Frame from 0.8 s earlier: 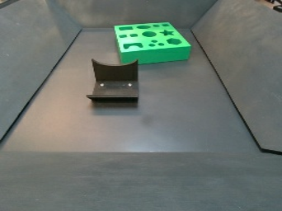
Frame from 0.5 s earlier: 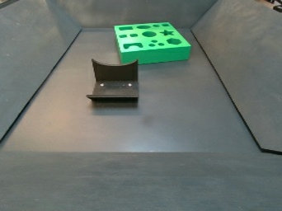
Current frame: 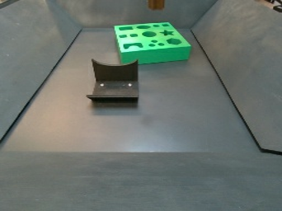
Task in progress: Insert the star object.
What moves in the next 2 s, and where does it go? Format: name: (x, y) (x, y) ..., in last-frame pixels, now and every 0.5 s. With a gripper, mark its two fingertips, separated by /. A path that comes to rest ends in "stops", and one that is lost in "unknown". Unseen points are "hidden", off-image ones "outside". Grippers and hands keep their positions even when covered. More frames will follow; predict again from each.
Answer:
brown star-shaped peg: (156, 0) (160, 9) (164, 16) (167, 18) (169, 20)
robot gripper: outside outside (160, 12)/(173, 11) (163, 15)/(176, 13) (165, 17)/(178, 15)

